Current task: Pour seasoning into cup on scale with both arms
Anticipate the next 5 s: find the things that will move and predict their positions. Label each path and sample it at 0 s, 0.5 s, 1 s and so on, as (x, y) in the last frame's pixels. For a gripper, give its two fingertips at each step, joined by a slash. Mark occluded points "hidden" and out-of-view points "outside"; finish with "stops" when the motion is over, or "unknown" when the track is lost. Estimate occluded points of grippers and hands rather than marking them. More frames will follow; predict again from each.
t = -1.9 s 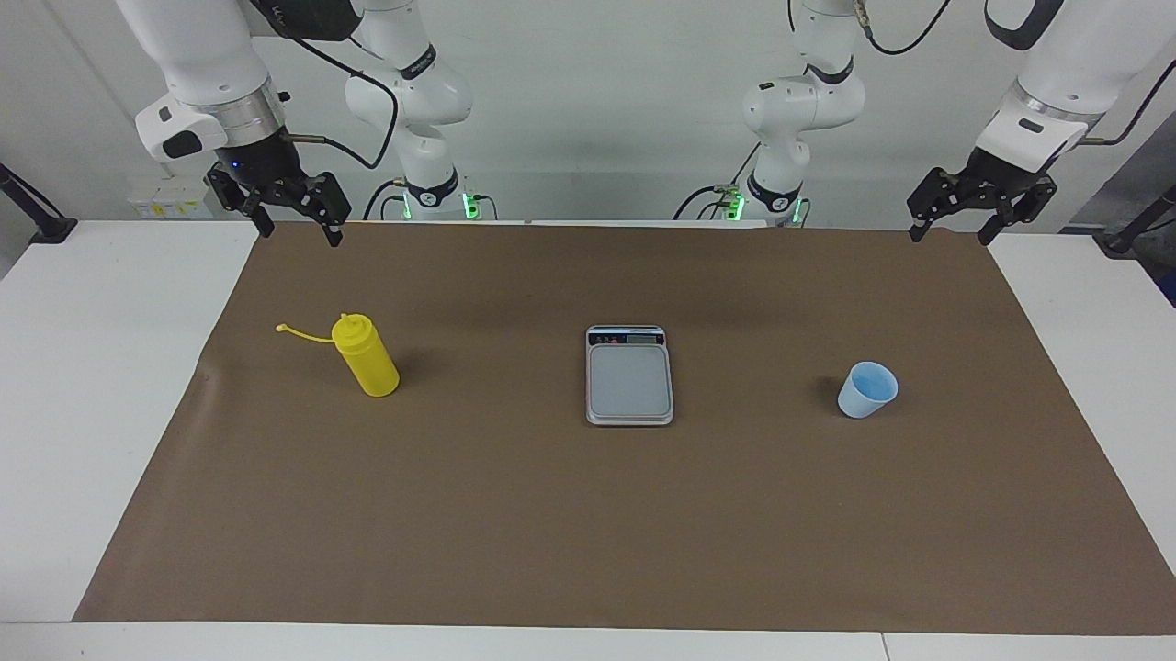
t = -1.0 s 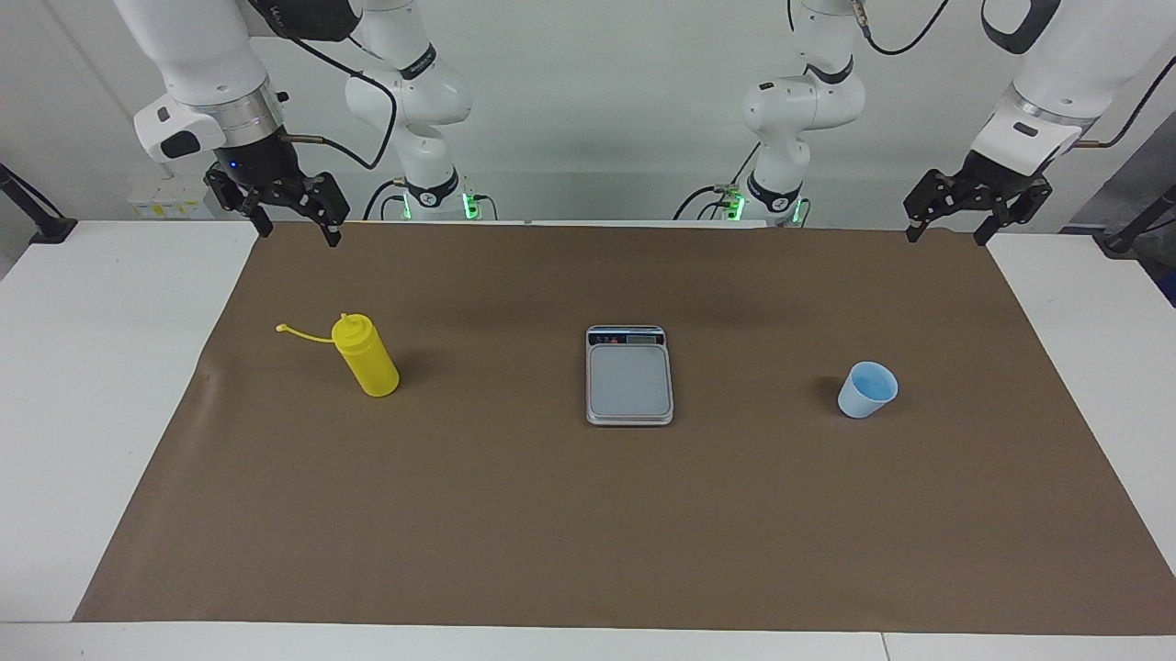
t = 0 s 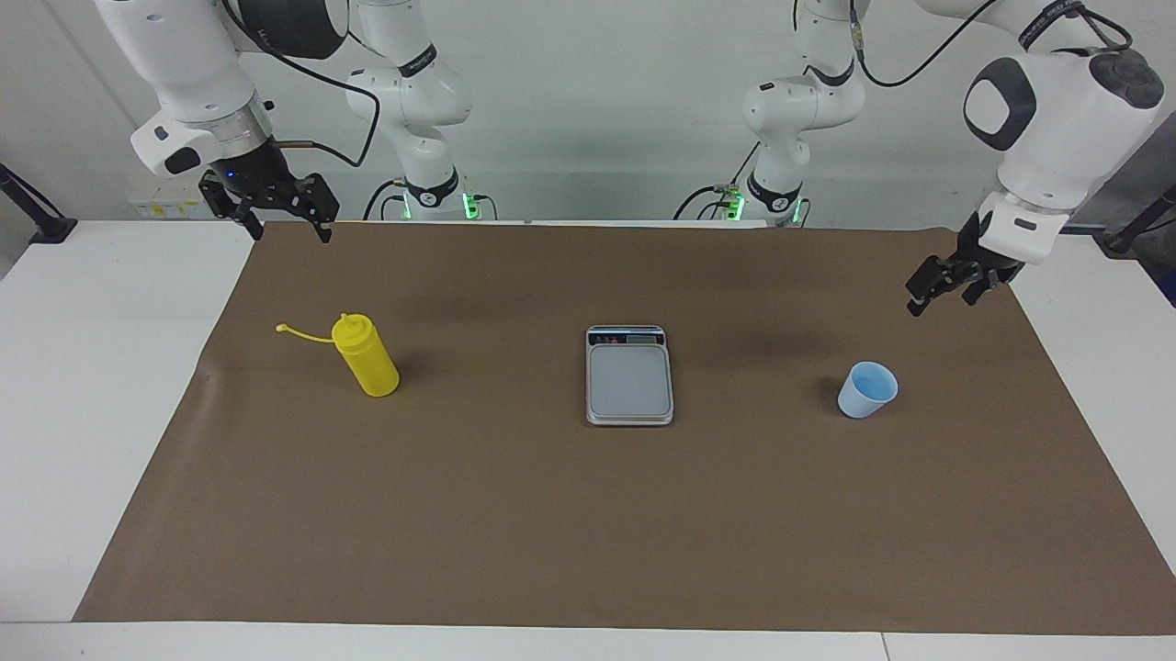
light blue cup: (867, 389) (867, 389) (867, 389) (867, 389) (867, 389) (875, 386) (873, 374) (845, 361) (748, 350) (666, 343) (642, 345)
robot's left gripper: (920, 307)/(973, 296) (898, 360)/(944, 347) (900, 375)/(940, 358) (881, 386)/(918, 368) (881, 388)/(906, 375) (891, 379)/(892, 379) (902, 366)/(903, 366) (850, 353)/(851, 352) (762, 338)/(764, 338) (686, 340)/(687, 339) (656, 343)/(658, 343)
robot's right gripper: (260, 236)/(324, 238) (226, 246)/(291, 234) (220, 256)/(285, 239) (219, 273)/(281, 252) (230, 283)/(286, 257) stops

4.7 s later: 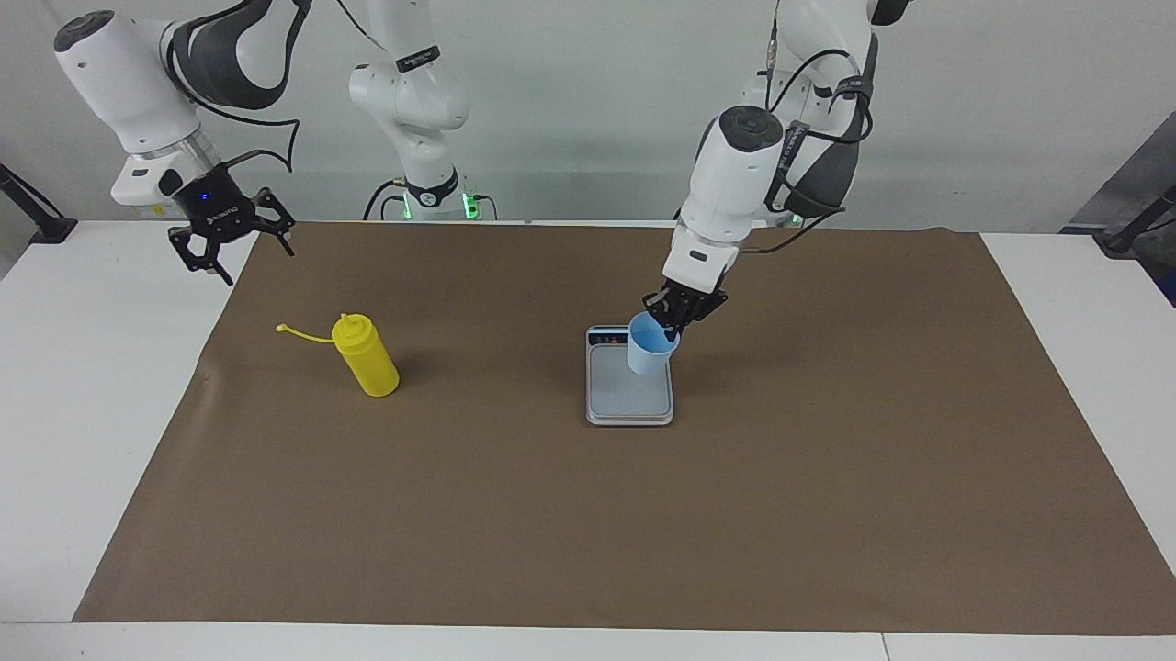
light blue cup: (650, 343) (636, 347) (627, 347) stops
robot's left gripper: (673, 340)/(674, 340) (655, 345)/(656, 344) (645, 344)/(646, 344) (642, 343)/(644, 343) (644, 344)/(645, 343) (635, 347)/(661, 342) (647, 346)/(696, 334) (713, 337)/(764, 324) (826, 294)/(884, 287) (866, 270)/(928, 270) (875, 255)/(938, 255)
robot's right gripper: (232, 281)/(288, 255) (232, 281)/(288, 255) (232, 281)/(288, 255) (232, 281)/(288, 255) (233, 282)/(289, 255) (234, 282)/(290, 255) (238, 282)/(294, 255) (259, 286)/(310, 258) (276, 302)/(323, 271) (298, 327)/(342, 294) (322, 355)/(362, 320)

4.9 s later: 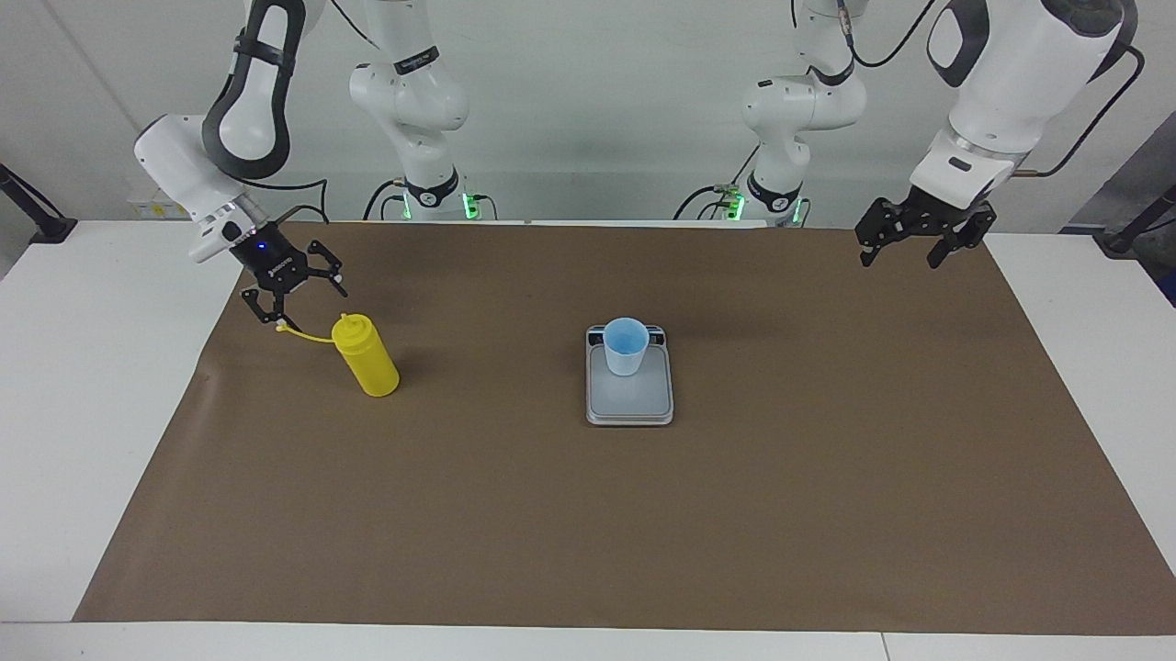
yellow squeeze bottle: (366, 354) (366, 354) (366, 354) (366, 354) (370, 354) (371, 356) (364, 358) (362, 360) (384, 351) (425, 334) (446, 330)
robot's left gripper: (875, 255)/(938, 255) (885, 249)/(950, 248) (894, 226)/(959, 225) (890, 223)/(955, 223) (881, 223)/(947, 225) (896, 224)/(961, 224) stops
robot's right gripper: (317, 350)/(357, 316) (340, 363)/(378, 327) (350, 371)/(389, 336) (351, 378)/(393, 346) (363, 379)/(399, 349) (371, 377)/(394, 358) (363, 378)/(382, 361) (374, 383)/(393, 365) (391, 368)/(409, 349) (428, 355)/(442, 336) (437, 351)/(450, 333)

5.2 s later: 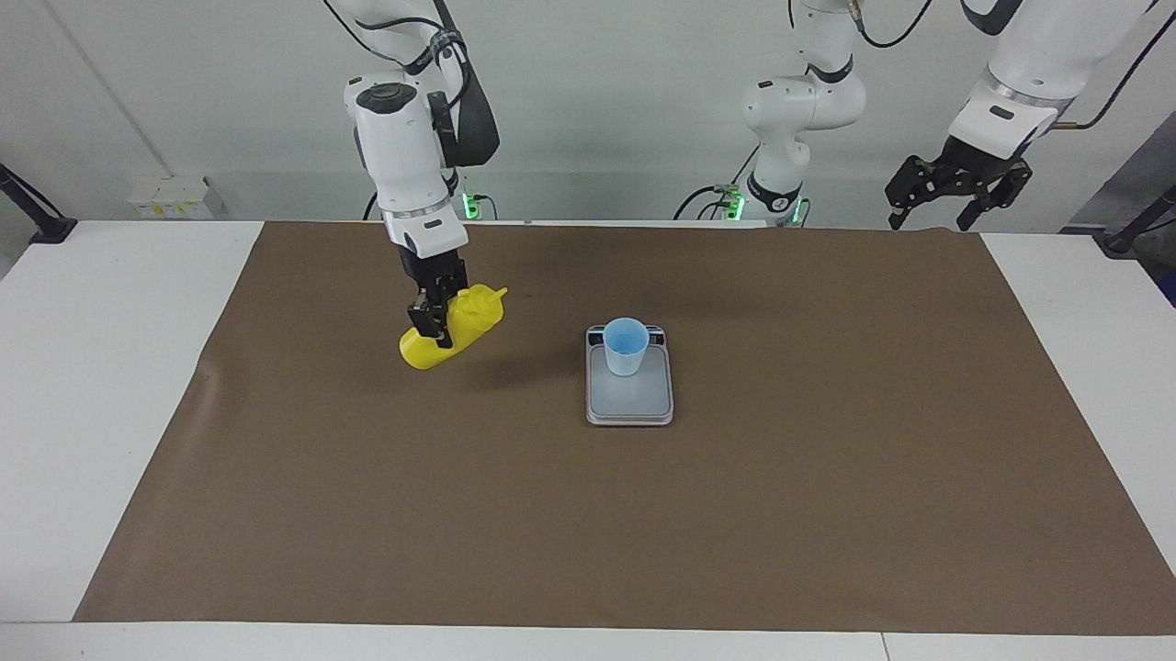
yellow squeeze bottle: (452, 329) (483, 327) (522, 322) (541, 331) (542, 332) (544, 329) (551, 336) (548, 334) (548, 332) (536, 314) (508, 292)
robot's right gripper: (445, 349)/(456, 331) (464, 350)/(472, 333) (507, 342)/(517, 328) (530, 351)/(534, 340) (537, 342)/(535, 332) (541, 354)/(536, 347) (541, 348)/(535, 343) (539, 346)/(533, 341) (540, 345)/(534, 340) (527, 329)/(530, 325) (490, 304)/(501, 297)

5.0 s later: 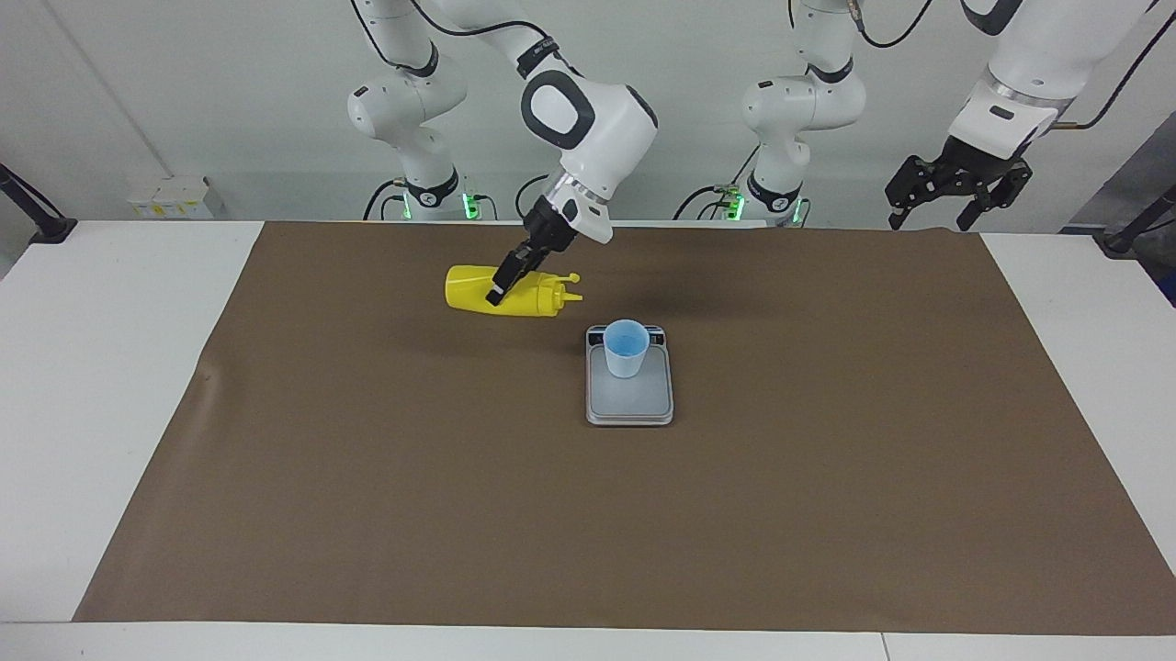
yellow squeeze bottle: (507, 292) (496, 299) (472, 309) (437, 321) (395, 351) (397, 347) (390, 346) stops
robot's right gripper: (490, 304)/(501, 297) (479, 314)/(495, 303) (461, 328)/(480, 313) (409, 349)/(426, 329) (393, 373)/(408, 353) (401, 370)/(416, 349) (389, 362)/(404, 341) (381, 367)/(408, 331) (370, 362)/(398, 322) (338, 350)/(364, 311) (261, 322)/(299, 282)

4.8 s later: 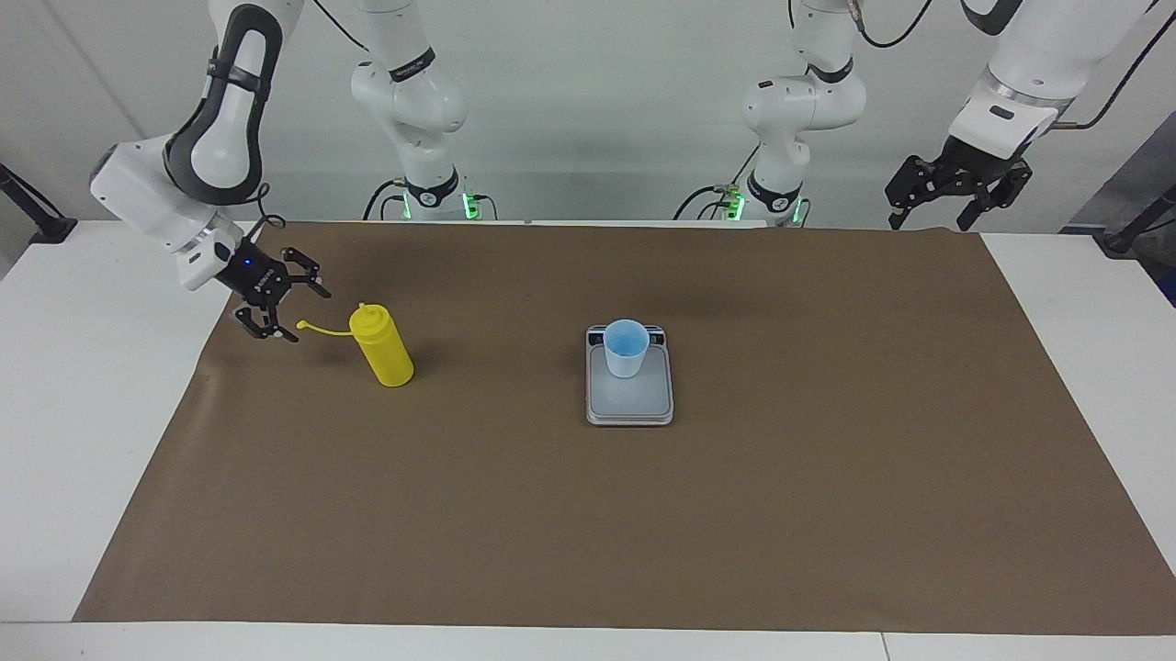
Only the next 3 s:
robot's right gripper: (296, 340)/(326, 299) (266, 295)/(313, 258) (293, 256)/(354, 238) (271, 213)/(342, 213) (267, 175)/(335, 181) (283, 220)/(346, 226) (284, 213)/(348, 219)

